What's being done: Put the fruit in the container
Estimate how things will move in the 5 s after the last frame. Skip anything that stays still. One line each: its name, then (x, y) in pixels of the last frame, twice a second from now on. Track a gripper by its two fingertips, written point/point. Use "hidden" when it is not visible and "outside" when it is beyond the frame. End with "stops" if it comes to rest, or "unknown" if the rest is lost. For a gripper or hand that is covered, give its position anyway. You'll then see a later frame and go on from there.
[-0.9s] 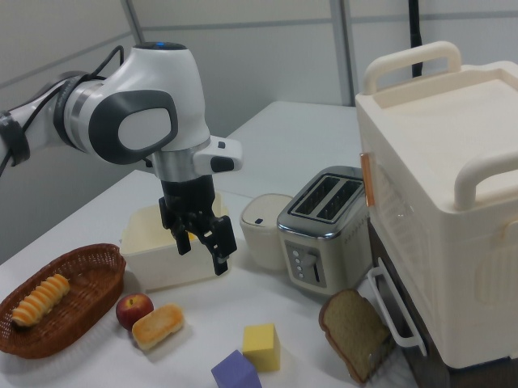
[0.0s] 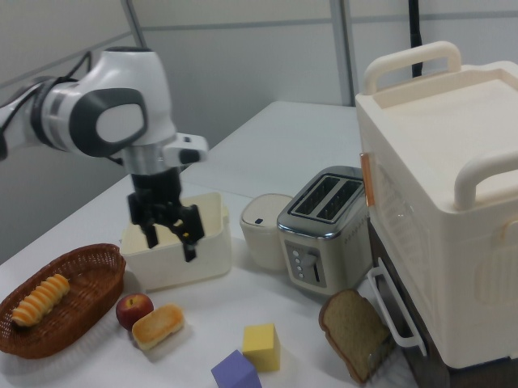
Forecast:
red apple: (134, 311) (134, 311) (135, 310) (137, 300) (138, 279) (137, 231) (147, 227) (163, 242) hidden hidden hidden
gripper: (192, 260)/(158, 247) (155, 266)/(116, 266) (149, 285)/(109, 296) (157, 306)/(124, 318) (154, 274)/(121, 286) (145, 228)/(110, 229) (168, 222)/(139, 220) (184, 248)/(158, 248) (185, 231)/(156, 232) (179, 206)/(148, 203) (182, 233)/(152, 222)

